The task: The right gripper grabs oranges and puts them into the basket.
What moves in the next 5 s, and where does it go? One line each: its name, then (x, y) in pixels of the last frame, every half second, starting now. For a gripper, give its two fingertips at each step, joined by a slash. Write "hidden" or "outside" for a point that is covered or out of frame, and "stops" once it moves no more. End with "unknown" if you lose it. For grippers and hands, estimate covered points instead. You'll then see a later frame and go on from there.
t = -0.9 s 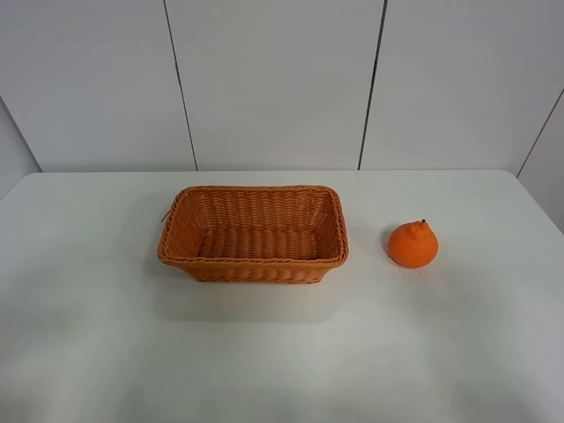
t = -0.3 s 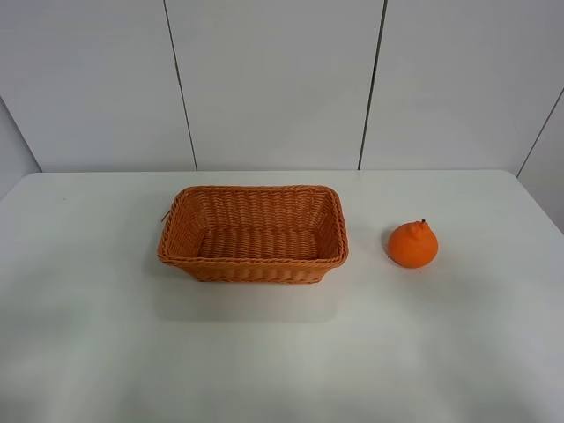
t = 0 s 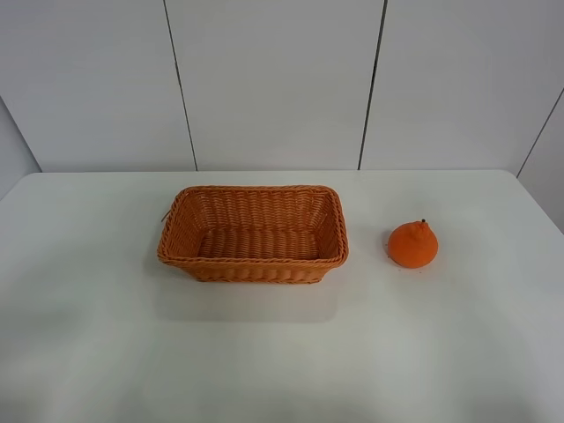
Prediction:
orange with stem: (412, 244) (412, 244) (412, 244) (412, 244) (409, 243) (400, 212) (390, 171) (368, 148) (298, 198) (259, 240) (264, 232)
black right gripper: outside (459, 200)/(530, 196) (411, 210)/(470, 204) (399, 227)/(453, 222) (391, 242)/(442, 239) (383, 214)/(426, 208) (377, 172)/(411, 162) (357, 150)/(385, 136) (282, 203)/(317, 186) (237, 223)/(282, 201) (266, 164)/(317, 147)

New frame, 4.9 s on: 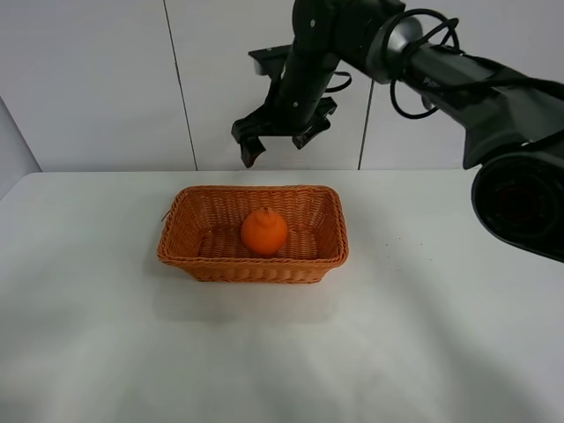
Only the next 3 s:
black right gripper: (248, 167)/(299, 149) (361, 145)/(412, 138) (407, 140)/(459, 138) (441, 174)/(504, 171) outside outside outside

